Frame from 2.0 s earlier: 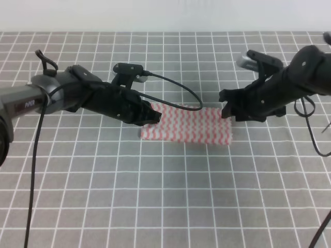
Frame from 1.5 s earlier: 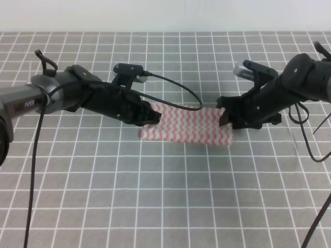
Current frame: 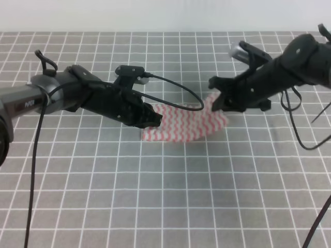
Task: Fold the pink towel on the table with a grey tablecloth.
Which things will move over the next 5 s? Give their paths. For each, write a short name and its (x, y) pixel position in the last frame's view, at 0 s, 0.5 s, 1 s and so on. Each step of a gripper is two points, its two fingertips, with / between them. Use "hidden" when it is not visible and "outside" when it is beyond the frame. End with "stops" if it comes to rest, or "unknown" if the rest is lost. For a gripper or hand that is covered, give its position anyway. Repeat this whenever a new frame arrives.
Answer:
pink and white wavy towel: (184, 121) (176, 120) (171, 121) (169, 121) (168, 122) (167, 122) (169, 121) (169, 121) (166, 121) stops
left gripper: (159, 125)/(162, 117) (160, 125)/(162, 117) (158, 128)/(160, 119) (155, 133)/(157, 126) (154, 133)/(156, 126) (154, 133)/(156, 126) (154, 132)/(156, 126) (140, 106)/(142, 99) (130, 102)/(132, 94) stops
right gripper: (213, 111)/(213, 105) (193, 109)/(193, 102) (183, 108)/(183, 102) (179, 111)/(178, 105) (175, 112)/(175, 106) (171, 112)/(171, 106) (177, 109)/(177, 103) (179, 110)/(179, 104) (169, 109)/(169, 103) (167, 109)/(167, 103) (166, 111)/(166, 105)

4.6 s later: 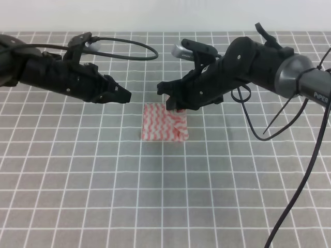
left gripper: (129, 102)/(131, 94) (132, 102)/(134, 95) (134, 103)/(136, 96) stops
right gripper: (167, 110)/(167, 103) (166, 111)/(165, 105) (165, 113)/(164, 107) (163, 115)/(163, 108) (158, 114)/(158, 108) (154, 110)/(154, 105) (152, 107)/(152, 101) (151, 106)/(150, 99) (146, 112)/(145, 106) (161, 102)/(160, 96) (157, 116)/(156, 110)

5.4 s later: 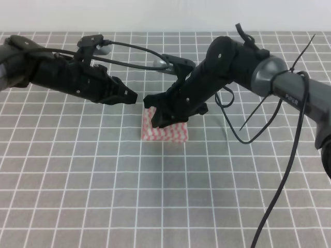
left gripper: (135, 103)/(137, 96) (135, 103)/(137, 96) (147, 114)/(149, 107) (169, 135)/(172, 128) (163, 135)/(167, 128) (157, 134)/(160, 127) (157, 136)/(160, 129) (156, 125)/(159, 119) (155, 134)/(158, 128) (146, 122)/(150, 114) (134, 95)/(137, 84)
right gripper: (153, 127)/(152, 121) (152, 127)/(151, 120) (164, 122)/(162, 115) (181, 120)/(180, 114) (182, 122)/(180, 116) (180, 126)/(178, 120) (176, 135)/(174, 129) (175, 133)/(173, 127) (174, 127)/(173, 121) (175, 122)/(174, 116) (184, 95)/(182, 89)

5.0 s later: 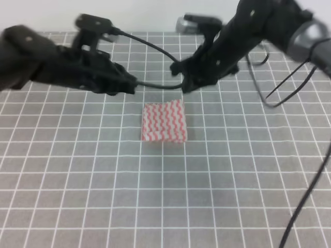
left gripper: (133, 94)/(137, 82) (80, 137)/(75, 98) (25, 226)/(22, 150) (12, 201)/(6, 194) (17, 208)/(12, 203) (17, 208)/(13, 203) (18, 209)/(13, 203) (19, 209)/(14, 203) (18, 209)/(13, 203) (18, 209)/(13, 203) (8, 211)/(6, 206)
right gripper: (184, 93)/(183, 87) (205, 53)/(202, 44) (238, 28)/(235, 17) (322, 77)/(320, 66) outside outside outside outside outside outside outside

